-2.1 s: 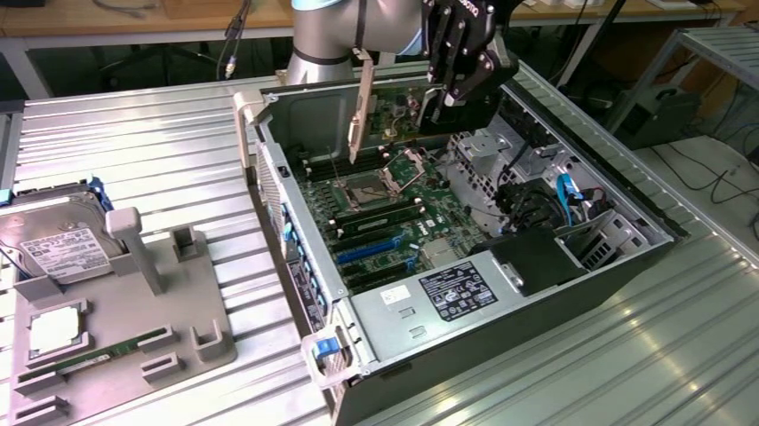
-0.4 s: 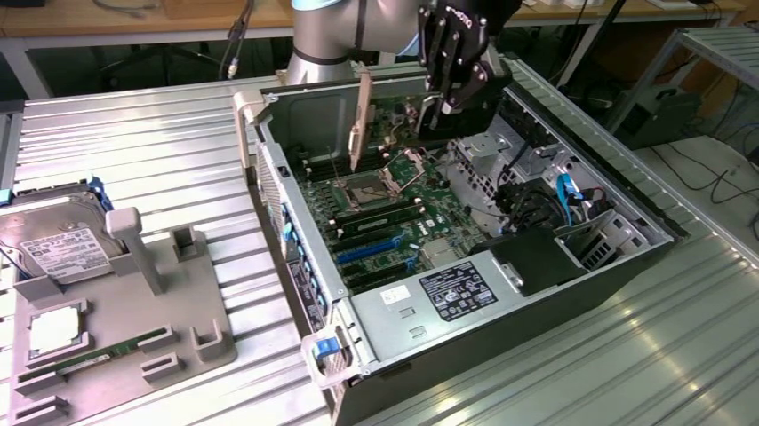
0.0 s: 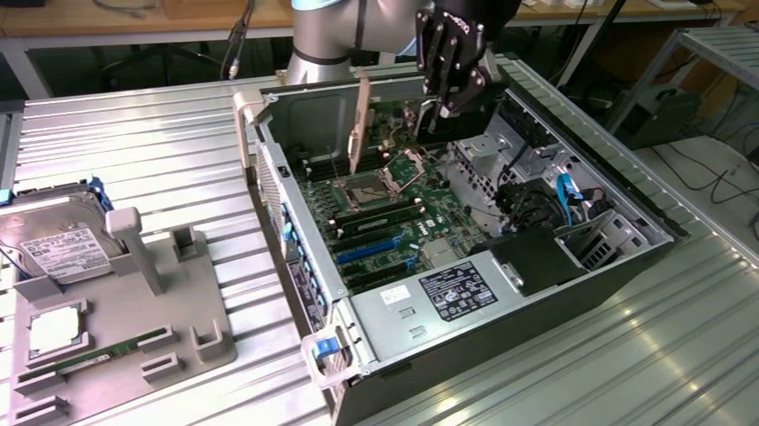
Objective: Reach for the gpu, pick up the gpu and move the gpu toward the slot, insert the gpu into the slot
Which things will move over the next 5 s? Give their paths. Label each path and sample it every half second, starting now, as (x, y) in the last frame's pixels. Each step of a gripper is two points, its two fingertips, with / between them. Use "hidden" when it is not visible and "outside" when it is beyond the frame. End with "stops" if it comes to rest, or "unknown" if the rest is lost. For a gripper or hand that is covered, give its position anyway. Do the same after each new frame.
graphics card: (419, 122) (415, 129) (409, 137) (402, 143) (398, 148) (394, 155) (389, 162) (386, 168) (384, 174) (383, 180) (380, 186)
gripper: (429, 118)/(437, 128) (427, 122)/(435, 133) (416, 130)/(424, 141) (411, 137)/(418, 147) (407, 144)/(414, 154) (401, 150)/(408, 161) (399, 156)/(406, 167) (394, 162)/(400, 173) (394, 169)/(400, 180) (390, 175)/(396, 186) (388, 182)/(394, 193)

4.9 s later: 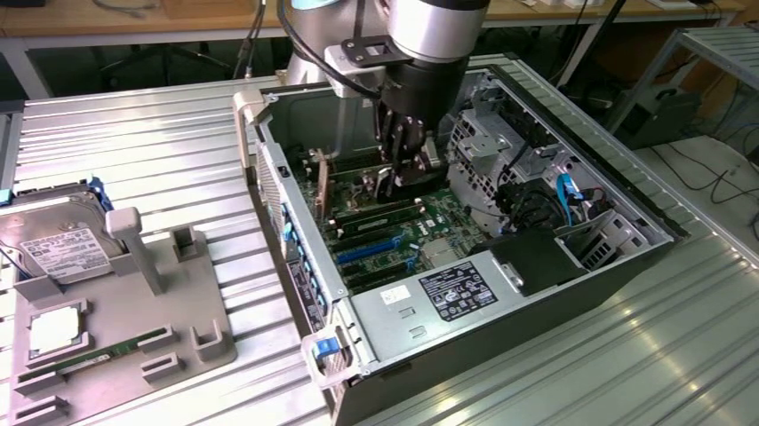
graphics card: (381, 185) (377, 191) (374, 197) (373, 203) (372, 208) (370, 213) (368, 217) (369, 220) stops
gripper: (389, 181)/(395, 191) (384, 187)/(390, 197) (383, 192)/(389, 203) (384, 200)/(389, 211) (382, 205)/(388, 216) (380, 210)/(385, 221) (378, 215)/(383, 226) (375, 219)/(380, 230) (376, 221)/(381, 231) stops

